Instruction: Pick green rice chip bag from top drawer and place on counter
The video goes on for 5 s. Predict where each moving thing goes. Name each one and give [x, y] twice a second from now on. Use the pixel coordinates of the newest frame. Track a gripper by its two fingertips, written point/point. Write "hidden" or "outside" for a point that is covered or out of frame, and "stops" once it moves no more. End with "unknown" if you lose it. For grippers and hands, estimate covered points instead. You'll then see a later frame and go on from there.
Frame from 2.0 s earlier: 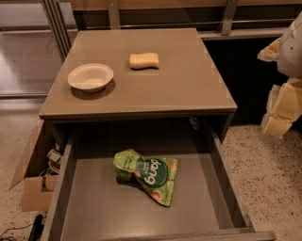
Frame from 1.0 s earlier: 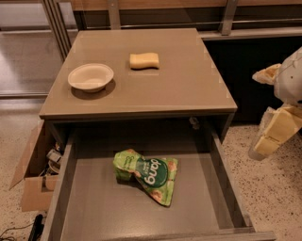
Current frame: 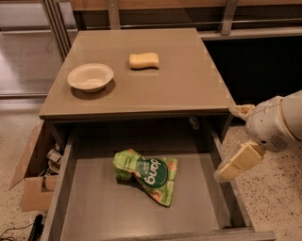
robot gripper: [217, 178]/[229, 110] [194, 184]/[213, 123] [165, 186]/[189, 134] [147, 186]/[174, 139] [145, 188]/[173, 141] [134, 191]/[163, 144] [124, 194]/[151, 147] [122, 189]/[145, 151] [120, 183]/[139, 154] [122, 179]/[137, 157] [124, 175]/[135, 159]

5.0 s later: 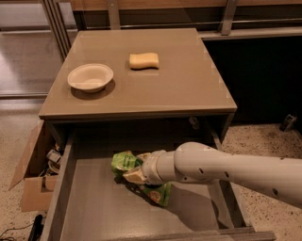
green rice chip bag: [145, 176] [145, 172] [156, 159] [168, 146] [168, 140] [173, 112] [177, 90] [175, 84] [173, 85] stops
robot gripper: [124, 175]/[135, 159] [125, 170]/[137, 154] [139, 157]/[151, 138] [151, 146]/[164, 124] [151, 139]/[164, 118] [157, 108]/[171, 89] [161, 85]/[176, 68] [157, 79]/[170, 64] [153, 80]/[166, 65] [153, 80]/[166, 65] [152, 84]/[167, 64]

